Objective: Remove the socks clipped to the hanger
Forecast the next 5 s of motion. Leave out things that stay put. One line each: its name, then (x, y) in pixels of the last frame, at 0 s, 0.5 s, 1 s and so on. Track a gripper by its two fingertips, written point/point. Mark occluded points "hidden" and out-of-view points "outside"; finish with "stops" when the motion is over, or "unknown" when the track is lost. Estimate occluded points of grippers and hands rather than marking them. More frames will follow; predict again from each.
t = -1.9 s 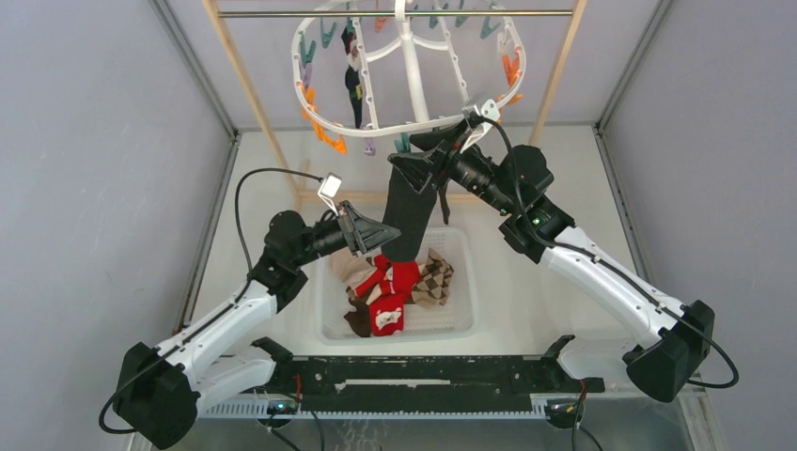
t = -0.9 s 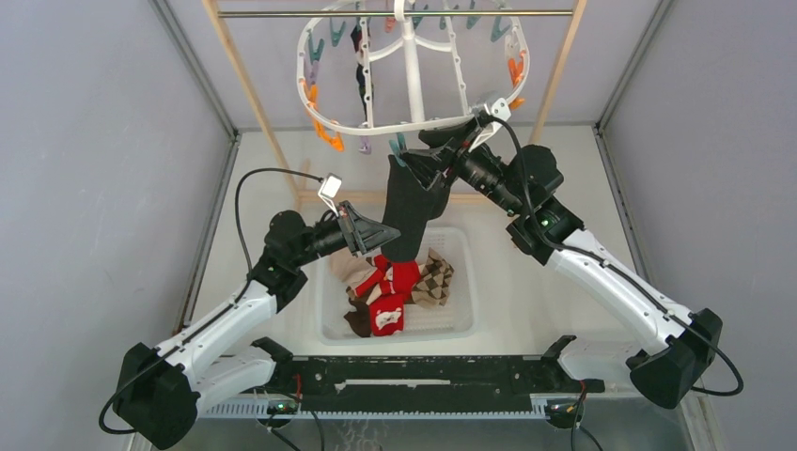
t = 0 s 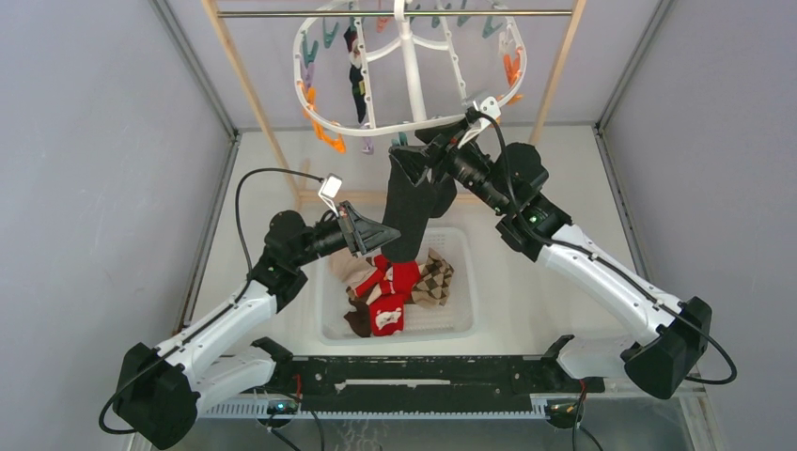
black sock: (408, 206) (410, 206) (405, 220) (397, 244) (386, 257) (381, 268) (378, 276) (375, 283) (372, 288) stops
black sock: (440, 182) (436, 180) (440, 185) (435, 189) (441, 187) (458, 183) (470, 183) (482, 185) (488, 185) (484, 182) (480, 180)
navy patterned sock: (356, 74) (356, 72) (357, 72) (358, 74) (357, 74) (342, 82) (341, 87) (346, 90) (350, 90) (355, 82) (361, 78)
white round clip hanger: (410, 65) (409, 65) (410, 65) (412, 66) (410, 67) (407, 71) (411, 76) (418, 80) (424, 82) (428, 77) (432, 74)
robot's left gripper: (399, 231)/(399, 231) (399, 232)/(399, 232) (400, 233)/(400, 233) (399, 234)/(399, 234) (393, 241)/(393, 241) (387, 252)/(387, 252) (377, 264)/(378, 264) (364, 274)/(380, 273) (361, 276)/(381, 274) (360, 271)/(379, 273) (368, 259)/(383, 268)
robot's right gripper: (391, 148)/(415, 131) (389, 146)/(411, 132) (395, 139)/(400, 136) (398, 135)/(399, 134) (390, 141)/(404, 132) (388, 152)/(413, 135) (406, 161)/(433, 143) (420, 159)/(448, 142) (426, 147)/(457, 137) (421, 144)/(452, 138) (415, 147)/(445, 137)

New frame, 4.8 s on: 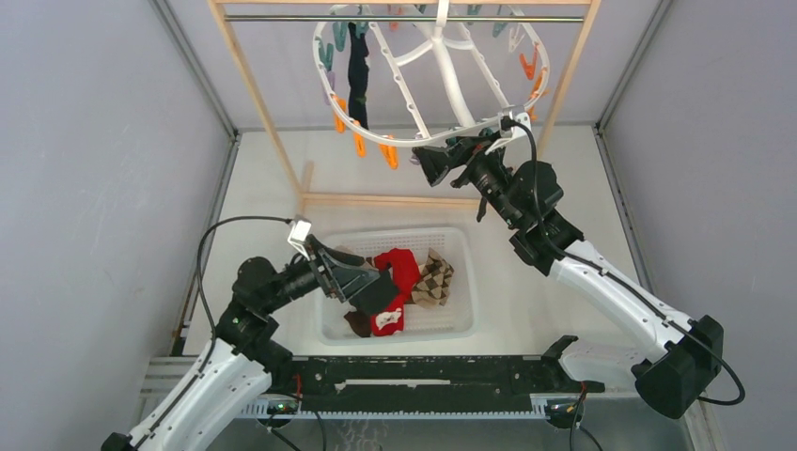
black sock: (481, 181) (478, 180) (475, 179) (476, 178) (492, 175) (508, 173) (516, 170) stops
navy patterned sock: (359, 77) (365, 79) (371, 81) (376, 83) (374, 90) (372, 97) (369, 99) (365, 97) (369, 86) (371, 76) (381, 73)
white round clip hanger: (431, 74) (436, 74) (441, 74) (444, 74) (444, 72) (444, 70) (442, 68) (441, 67) (441, 66) (443, 65) (449, 64)
wooden rack with metal rod: (403, 118) (403, 118) (403, 118) (404, 118) (408, 115) (412, 112) stops
robot's left gripper: (365, 259)/(378, 271) (367, 262)/(384, 268) (366, 265)/(384, 270) (366, 262)/(384, 267) (366, 262)/(385, 267) (366, 262)/(385, 267) (367, 262)/(385, 267) (364, 244)/(382, 251) (350, 135)/(366, 148) (381, 76)/(393, 79) (399, 77)/(412, 78)
robot's right gripper: (417, 146)/(448, 137) (421, 147)/(455, 139) (424, 145)/(461, 136) (418, 147)/(451, 130) (434, 136)/(459, 123) (450, 124)/(475, 122) (458, 119)/(483, 121) (457, 116)/(481, 120) (451, 121)/(477, 123) (447, 126)/(476, 127) (452, 128)/(480, 127)

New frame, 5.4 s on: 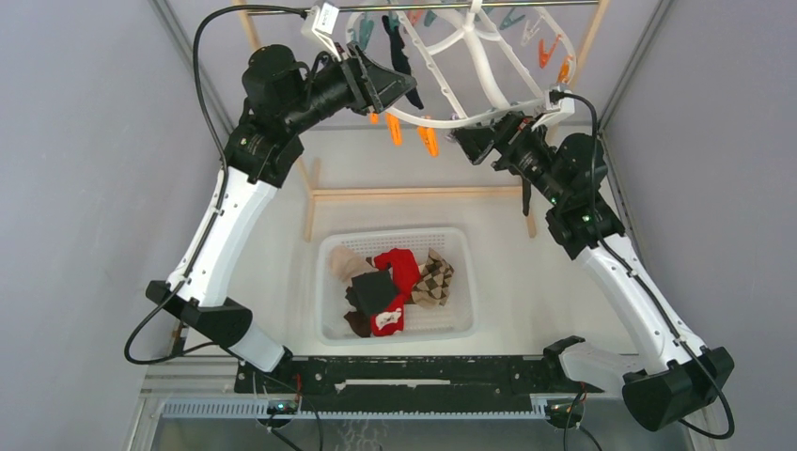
black sock: (521, 169) (528, 169) (515, 166) (490, 161) (493, 157) (489, 157) (496, 156) (505, 161) (503, 161) (508, 166) (508, 168)
navy patterned sock: (401, 62) (391, 77) (394, 71) (393, 57) (396, 55) (397, 59) (390, 69) (388, 80) (388, 74) (390, 84) (389, 82)
robot's left gripper: (400, 78)/(414, 80) (398, 74)/(412, 76) (396, 77)/(411, 78) (395, 82)/(410, 82) (397, 86)/(411, 86) (396, 87)/(411, 87) (385, 82)/(406, 82) (379, 79)/(401, 80) (373, 82)/(398, 84) (348, 105)/(375, 111) (323, 152)/(349, 162)
robot's right gripper: (458, 128)/(483, 129) (468, 129)/(492, 130) (452, 130)/(480, 126) (442, 144)/(480, 128) (439, 166)/(475, 143) (430, 198)/(464, 172) (487, 188)/(527, 183) (509, 188)/(542, 191) (500, 169)/(528, 168) (492, 169)/(513, 169) (497, 172)/(499, 172)

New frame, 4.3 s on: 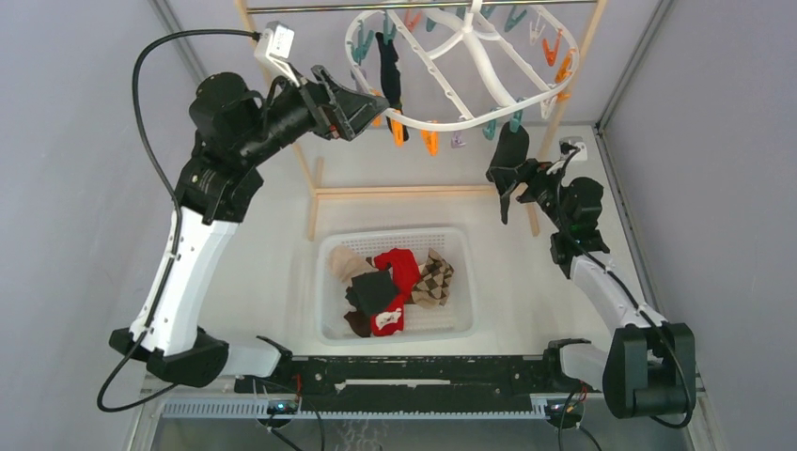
black sock: (508, 166) (508, 168) (508, 169) (507, 174) (478, 188) (472, 188) (471, 188) (468, 186) (465, 179) stops
robot's left gripper: (357, 95)/(385, 100) (326, 140)/(351, 150) (334, 177)/(359, 185) (360, 194)/(383, 203) (406, 204)/(422, 219) (423, 199)/(436, 216) (434, 204)/(441, 211) (441, 208)/(441, 208) (436, 203)/(436, 203) stops
robot's right gripper: (493, 167)/(517, 167) (497, 171)/(504, 171) (494, 173)/(494, 173) (486, 185)/(486, 185) (459, 204)/(459, 204) (450, 208)/(450, 208) (447, 211)/(447, 211) (446, 211)/(448, 210) (484, 177)/(496, 173) (498, 148)/(510, 140) (499, 132)/(508, 126)

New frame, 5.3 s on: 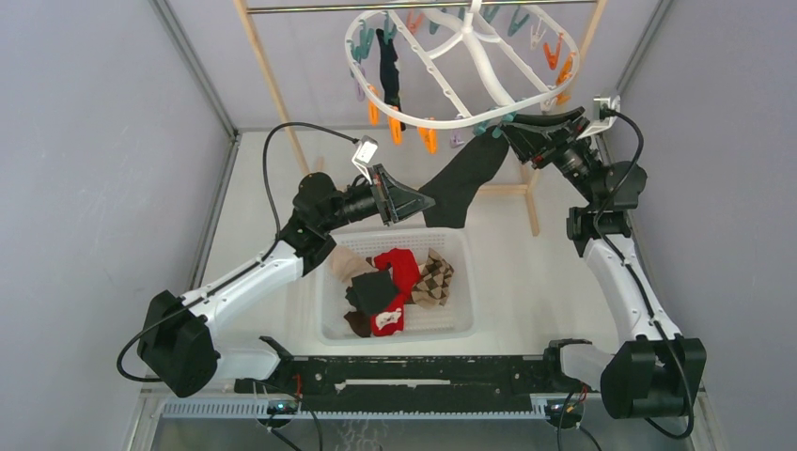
black sock: (462, 178) (461, 178) (459, 178) (456, 178) (446, 192) (430, 209) (416, 236) (409, 261) (415, 267) stops
robot's left gripper: (434, 199)/(434, 199) (434, 199)/(434, 199) (432, 198)/(432, 198) (425, 201)/(425, 201) (425, 201)/(425, 201) (425, 202)/(425, 202) (413, 216)/(413, 216) (406, 260)/(407, 260) (394, 267)/(410, 273) (389, 242)/(409, 250) (378, 216)/(402, 218)
robot's right gripper: (503, 121)/(511, 114) (503, 116)/(508, 112) (504, 116)/(508, 113) (501, 118)/(510, 111) (504, 114)/(507, 112) (506, 113)/(506, 113) (504, 114)/(504, 114) (504, 115)/(504, 115) (505, 114)/(505, 114) (517, 108)/(517, 108) (532, 95)/(532, 95)

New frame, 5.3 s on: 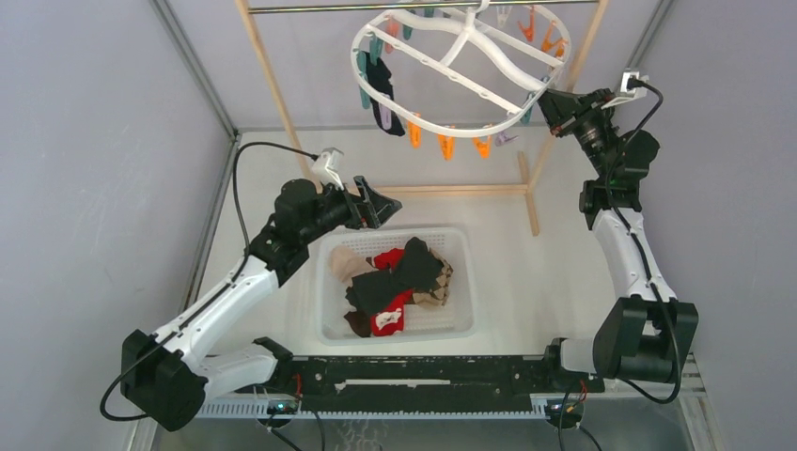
navy patterned sock: (382, 93) (382, 107) (382, 120) (385, 118) (386, 111) (380, 102) (380, 100) (368, 111) (356, 124) (346, 132) (345, 137)
robot's left gripper: (374, 202)/(399, 203) (370, 192)/(395, 191) (367, 160)/(393, 159) (370, 151)/(394, 152) (378, 126)/(400, 125) (379, 120)/(397, 116) (393, 113)/(393, 113) (382, 124)/(382, 124) (366, 146)/(366, 146) (350, 156)/(350, 156) (346, 163)/(346, 163)
robot's right gripper: (540, 88)/(540, 88) (549, 78)/(559, 79) (548, 85)/(564, 87) (546, 110)/(562, 113) (539, 134)/(555, 135) (535, 143)/(550, 144) (530, 153)/(545, 154) (517, 162)/(532, 161) (513, 172)/(529, 169) (515, 176)/(532, 174) (511, 180)/(528, 177)

